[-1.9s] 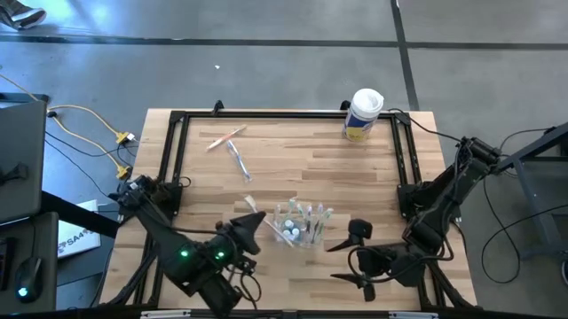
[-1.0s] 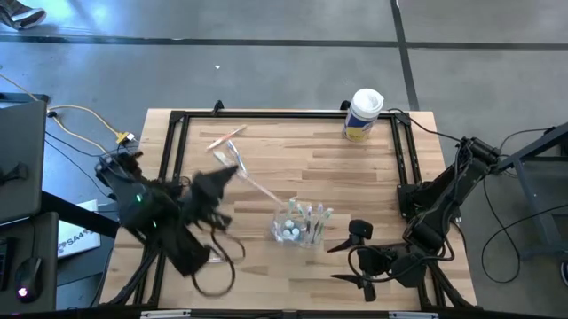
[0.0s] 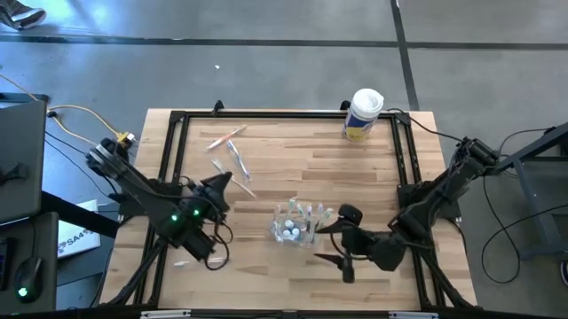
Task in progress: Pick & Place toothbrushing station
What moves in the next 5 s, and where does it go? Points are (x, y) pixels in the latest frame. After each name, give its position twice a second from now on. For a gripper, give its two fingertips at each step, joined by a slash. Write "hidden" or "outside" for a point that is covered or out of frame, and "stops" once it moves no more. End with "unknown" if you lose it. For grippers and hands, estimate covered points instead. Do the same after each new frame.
white toothbrush: (233, 178) (245, 205) (253, 214) (260, 214) (266, 217) (270, 222) (274, 226) stops
robot's left gripper: (231, 172)/(230, 172) (242, 199)/(241, 198) (251, 208)/(250, 207) (259, 202)/(258, 201) (264, 211)/(263, 211) (270, 216)/(269, 216) (275, 221)/(274, 221) (276, 222)/(274, 221) (278, 223)/(272, 220) (280, 229)/(274, 225) (283, 228)/(277, 223)

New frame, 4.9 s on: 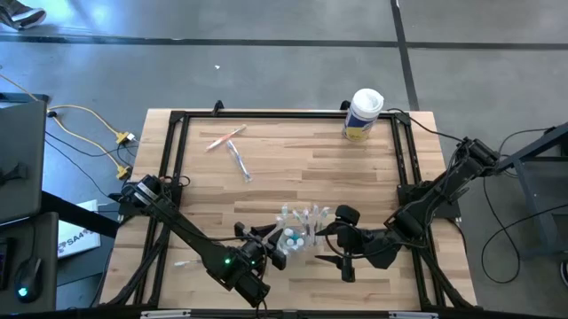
robot's left gripper: (282, 228)/(277, 224) (290, 221)/(285, 220) (270, 159)/(270, 167) (251, 122)/(254, 129) (223, 120)/(228, 125) (228, 148)/(234, 150) (233, 160)/(239, 159) (239, 159)/(245, 157) (236, 159)/(242, 157) (235, 165)/(241, 163) (232, 167)/(238, 167)
robot's right gripper: (315, 256)/(316, 236) (316, 256)/(316, 236) (321, 264)/(320, 244) (322, 265)/(321, 245) (322, 264)/(321, 244) (323, 266)/(321, 246) (328, 274)/(323, 254) (329, 276)/(323, 256) (332, 279)/(325, 260) (333, 280)/(325, 261) (336, 285)/(328, 265)

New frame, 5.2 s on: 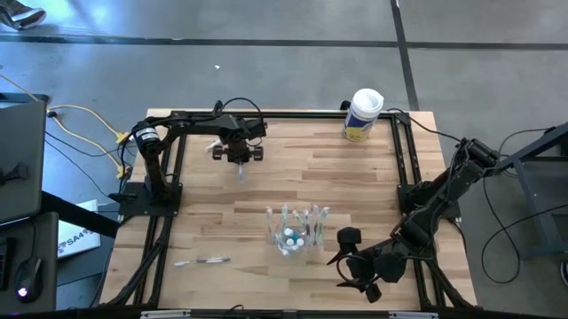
blue and white toothbrush: (240, 161) (239, 159) (240, 140) (249, 157) (276, 238) (300, 253) (303, 249) (306, 246) (309, 244) (310, 243) (316, 243)
robot's left gripper: (233, 167)/(235, 167) (234, 160)/(235, 160) (241, 134)/(242, 134) (249, 155)/(250, 156) (284, 241)/(284, 243) (301, 254)/(301, 256) (306, 248)/(306, 249) (307, 248)/(306, 249) (307, 244)/(306, 248) (307, 241)/(307, 251) (308, 236)/(306, 257)
robot's right gripper: (336, 285)/(328, 265) (337, 284)/(329, 265) (340, 290)/(331, 270) (337, 292)/(328, 272) (322, 286)/(313, 264) (315, 271)/(311, 247) (305, 254)/(303, 231) (304, 251)/(303, 239) (304, 246)/(303, 244) (304, 245)/(304, 244) (310, 244)/(310, 243)

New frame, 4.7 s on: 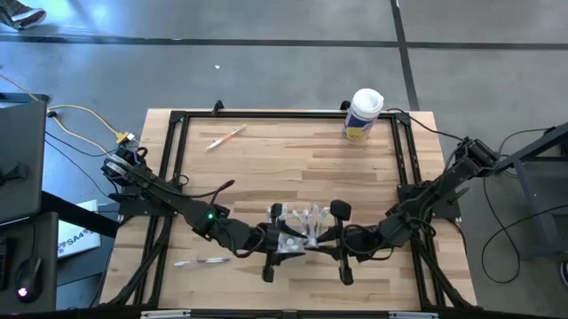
blue and white toothbrush: (310, 243) (320, 243) (330, 244) (328, 237) (321, 231) (314, 232) (310, 231) stops
robot's left gripper: (308, 239)/(306, 254) (308, 236)/(306, 257) (307, 234)/(305, 255) (305, 234)/(303, 254) (304, 234)/(302, 254) (304, 234)/(302, 254) (304, 234)/(302, 254) (304, 234)/(302, 254) (304, 234)/(302, 254) (303, 234)/(302, 254) (280, 213)/(281, 233)
robot's right gripper: (304, 246)/(304, 245) (320, 246)/(320, 246) (335, 254)/(335, 253) (325, 234)/(325, 234) (317, 233)/(317, 233) (311, 233)/(311, 233) (308, 233)/(308, 232) (308, 234)/(308, 231) (308, 238)/(309, 227) (313, 239)/(314, 225) (322, 246)/(322, 232)

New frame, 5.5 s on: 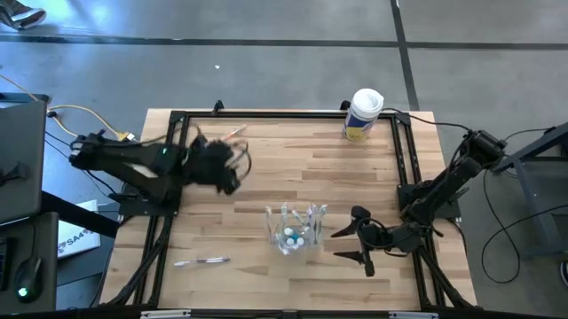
orange and white toothbrush: (226, 137) (226, 137) (226, 137) (226, 137) (226, 137) (231, 139) (233, 145) (238, 172) (245, 204) (251, 236) (259, 235)
robot's left gripper: (229, 153)/(239, 166) (212, 121)/(224, 129) (223, 122)/(233, 128) (224, 132)/(234, 138) (223, 135)/(233, 142) (228, 142)/(230, 143) (229, 143)/(230, 144) (232, 142)/(233, 143) (246, 178)/(247, 179) (255, 231)/(256, 233) (265, 239)/(266, 241)
robot's right gripper: (333, 253)/(331, 237) (333, 252)/(331, 237) (332, 253)/(330, 238) (332, 253)/(330, 238) (332, 253)/(330, 238) (332, 253)/(330, 238) (334, 256)/(331, 241) (334, 256)/(331, 241) (335, 258)/(332, 243) (335, 260)/(332, 244) (337, 264)/(332, 249)

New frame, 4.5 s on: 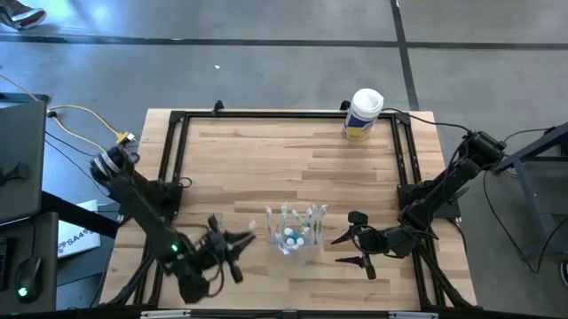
orange and white toothbrush: (251, 236) (259, 235) (268, 235) (276, 234) (277, 238) stops
robot's left gripper: (255, 231)/(256, 233) (265, 239)/(266, 241) (272, 236)/(273, 237) (276, 230)/(277, 232) (277, 237)/(278, 238) (274, 236)/(275, 238) (274, 238)/(275, 239) (272, 235)/(277, 242) (272, 236)/(278, 245) (272, 235)/(279, 246) (266, 251)/(269, 265)
robot's right gripper: (335, 260)/(332, 244) (337, 264)/(332, 249) (345, 274)/(338, 259) (348, 278)/(341, 263) stops

